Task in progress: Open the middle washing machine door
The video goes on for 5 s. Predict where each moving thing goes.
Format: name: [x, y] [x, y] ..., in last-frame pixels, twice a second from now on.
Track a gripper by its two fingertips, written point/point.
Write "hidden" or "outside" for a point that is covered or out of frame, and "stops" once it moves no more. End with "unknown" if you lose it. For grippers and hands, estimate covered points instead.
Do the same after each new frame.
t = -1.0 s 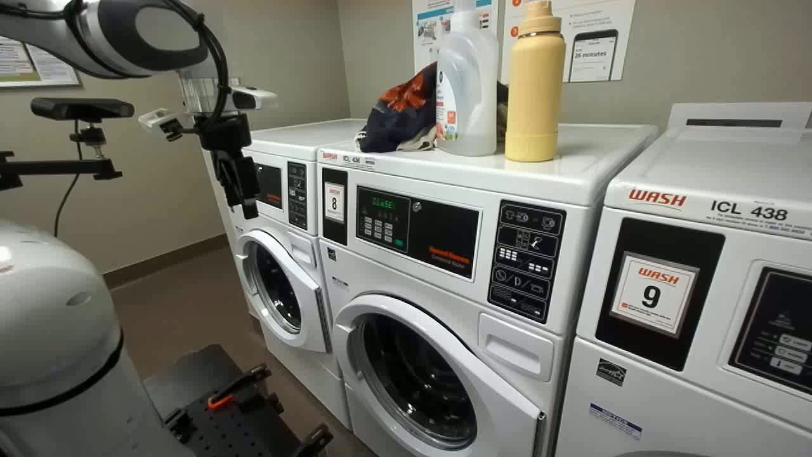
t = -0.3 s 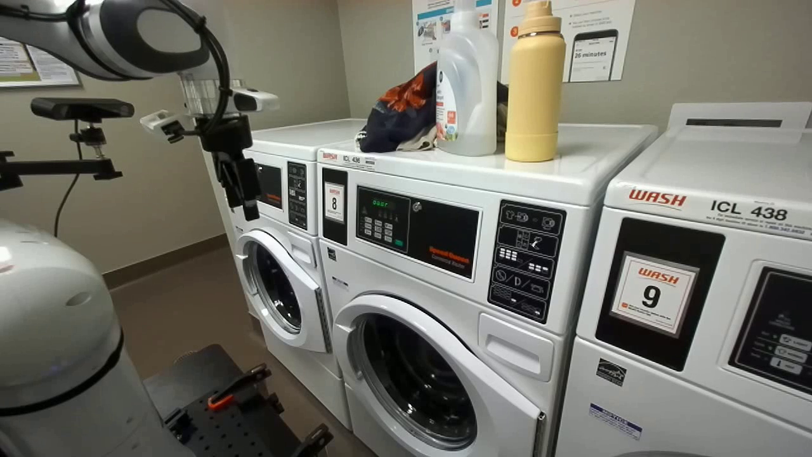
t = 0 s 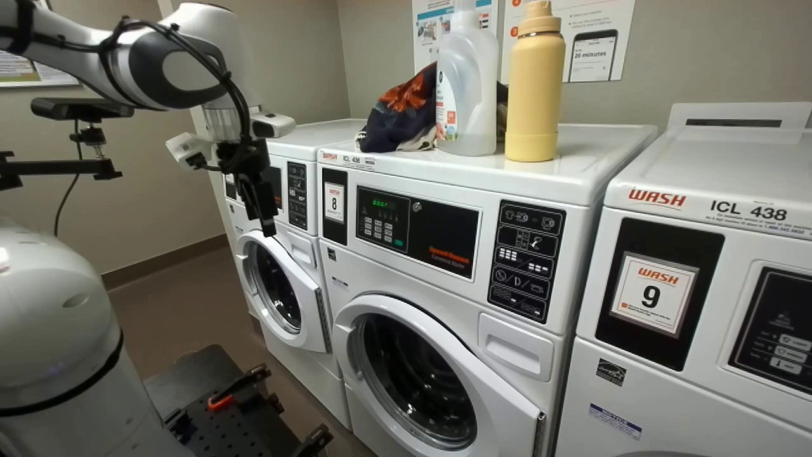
gripper: [273, 234]/[257, 218] [304, 246]/[294, 226] [318, 266]/[312, 244] [330, 285]/[326, 260] [337, 303]/[337, 276] [335, 308]/[336, 280] [352, 321]/[353, 292] [365, 311]/[365, 283] [373, 322]/[374, 293] [374, 323]/[374, 295] [369, 329]/[371, 301]

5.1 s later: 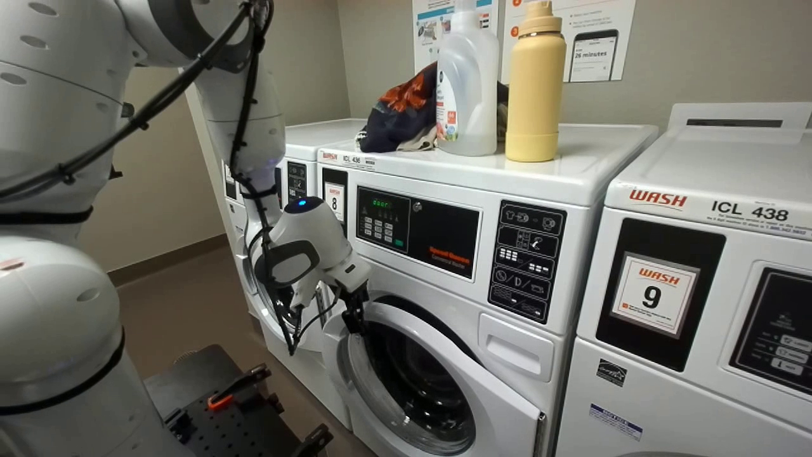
round white washing machine door: [411, 391] [406, 397] [400, 405] [393, 417] [390, 429] stops
gripper: [367, 332]/[370, 304] [359, 340]/[365, 311] [347, 349]/[355, 321] [330, 369]/[342, 341] [319, 390]/[334, 362] [321, 387]/[335, 361] [330, 371]/[337, 348] [336, 336]/[338, 315] [340, 296]/[338, 278] [321, 242]/[318, 229] [289, 168]/[288, 164]

